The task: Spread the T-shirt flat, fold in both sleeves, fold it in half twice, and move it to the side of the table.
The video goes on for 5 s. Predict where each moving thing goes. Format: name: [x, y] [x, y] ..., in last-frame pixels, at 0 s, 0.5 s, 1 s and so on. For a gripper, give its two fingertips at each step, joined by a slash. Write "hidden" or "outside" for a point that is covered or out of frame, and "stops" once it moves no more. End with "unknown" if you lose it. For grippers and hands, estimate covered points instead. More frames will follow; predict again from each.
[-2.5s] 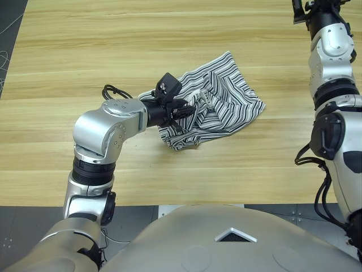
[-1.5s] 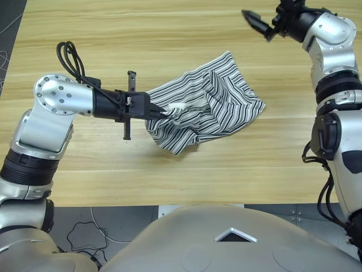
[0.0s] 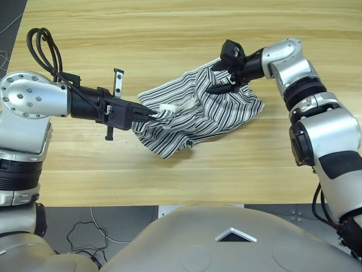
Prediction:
black and white striped T-shirt: [199, 108] [200, 107] [200, 106] [194, 96] [176, 56] [179, 23] [178, 20] [178, 42] [183, 70] [188, 98] [190, 110]
left gripper: [157, 113]/[157, 118] [159, 114]/[159, 120] [160, 113]/[159, 118] [151, 77]/[152, 83] [118, 14]/[119, 18] outside outside outside outside [145, 147]/[143, 152] [151, 146]/[148, 152]
right gripper: [211, 69]/[206, 91] [212, 72]/[204, 94] [208, 84]/[206, 87] [225, 58]/[224, 61] [246, 15]/[245, 18] outside outside outside outside [249, 136]/[246, 141] [251, 137]/[248, 145]

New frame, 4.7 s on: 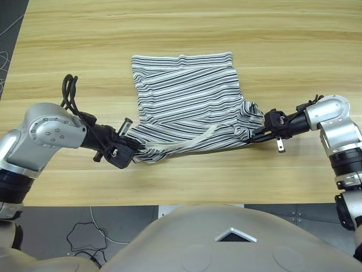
black and white striped T-shirt: [189, 109] [191, 112] [191, 114] [191, 114] [181, 106] [162, 91] [161, 91] [161, 91] [163, 94] [164, 96] [164, 99]
left gripper: [145, 147]/[143, 152] [155, 151]/[151, 159] [159, 150]/[151, 165] [164, 118]/[159, 137] [161, 86]/[159, 102] [141, 75]/[139, 88] [141, 74]/[139, 87] [141, 74]/[139, 87] [143, 74]/[140, 86] [143, 75]/[141, 88] [142, 80]/[140, 93]
right gripper: [249, 136]/[246, 141] [253, 138]/[250, 147] [252, 122]/[254, 141] [232, 99]/[233, 121] [211, 83]/[209, 104] [204, 75]/[201, 97] [189, 67]/[186, 90] [192, 98]/[205, 117] [195, 118]/[199, 138] [207, 131]/[213, 149] [211, 119]/[219, 140]

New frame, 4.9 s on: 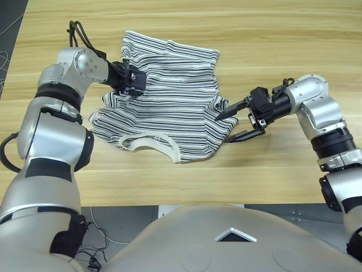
black and white striped T-shirt: [165, 99] [164, 100] [179, 110] [182, 113] [183, 114] [183, 114] [183, 114] [178, 114] [170, 115] [166, 115] [166, 115]
left gripper: [145, 80]/[143, 94] [130, 76]/[130, 92] [136, 72]/[135, 89] [140, 93]/[138, 110] [145, 120]/[141, 137] [138, 112]/[136, 129] [137, 110]/[136, 126] [127, 112]/[126, 127] [108, 108]/[110, 123] [104, 111]/[105, 127] [109, 118]/[109, 135]
right gripper: [215, 120]/[225, 142] [193, 113]/[196, 133] [221, 126]/[226, 145] [227, 129]/[232, 148] [228, 129]/[233, 148] [228, 129]/[233, 148] [228, 129]/[233, 149] [228, 130]/[233, 149] [228, 130]/[233, 149] [227, 126]/[231, 146] [224, 118]/[228, 139]

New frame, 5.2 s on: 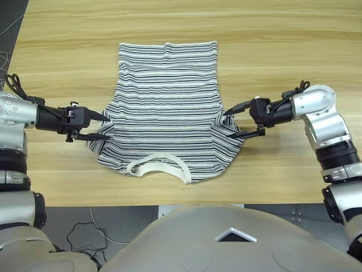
black and white striped T-shirt: [166, 115] [169, 112] [175, 107] [179, 110] [183, 121] [187, 123] [187, 123] [187, 124] [188, 124] [188, 124] [192, 122]
left gripper: [111, 121]/[111, 138] [115, 131]/[111, 146] [108, 123]/[108, 139] [105, 126]/[106, 141] [109, 128]/[108, 145] [113, 125]/[114, 141] [119, 141]/[120, 152] [120, 152]/[121, 159] [121, 163]/[122, 166] [123, 151]/[124, 154] [150, 147]/[152, 149]
right gripper: [223, 114]/[226, 137] [217, 99]/[219, 120] [239, 94]/[239, 115] [250, 103]/[251, 124] [247, 119]/[250, 140] [252, 105]/[252, 130] [258, 90]/[257, 117] [257, 91]/[255, 117] [256, 92]/[254, 118] [253, 93]/[252, 119] [249, 97]/[248, 122]

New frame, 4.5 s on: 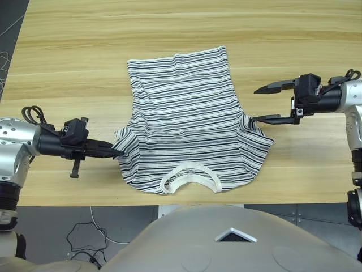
black and white striped T-shirt: [188, 124] [192, 122] [194, 121] [196, 121] [196, 121] [196, 121] [196, 121] [196, 121] [196, 121] [193, 119] [190, 119]
left gripper: [123, 151]/[124, 154] [150, 147]/[152, 149] [168, 148]/[164, 159] [180, 145]/[172, 166] [166, 122]/[160, 156] [145, 98]/[149, 137] [130, 79]/[140, 122] [132, 82]/[143, 124] [133, 80]/[143, 122] [135, 81]/[145, 123] [137, 80]/[147, 122]
right gripper: [253, 93]/[252, 119] [249, 97]/[248, 122] [247, 99]/[246, 123] [247, 99]/[245, 123] [256, 96]/[254, 120] [263, 119]/[260, 137] [269, 140]/[265, 151] [266, 146]/[264, 150] [267, 143]/[265, 146] [254, 144]/[252, 147] [233, 143]/[233, 149]

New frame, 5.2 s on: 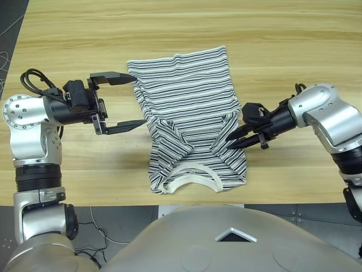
black and white striped T-shirt: [189, 118] [189, 118] [189, 118] [190, 119] [190, 119] [190, 119] [189, 120] [187, 129] [184, 132] [182, 118] [181, 115]
left gripper: [137, 79]/[147, 121] [147, 113]/[146, 147] [157, 150]/[144, 176] [172, 157]/[158, 184] [175, 163]/[164, 185] [172, 164]/[165, 176] [165, 168]/[162, 174] [158, 169]/[157, 177] [154, 156]/[153, 165] [141, 121]/[142, 131] [136, 107]/[137, 116]
right gripper: [226, 140]/[227, 148] [237, 145]/[240, 157] [250, 150]/[255, 167] [242, 150]/[247, 168] [236, 165]/[240, 173] [235, 170]/[238, 174] [235, 169]/[238, 173] [241, 159]/[243, 164] [242, 138]/[243, 145] [228, 93]/[228, 101] [215, 78]/[216, 85]

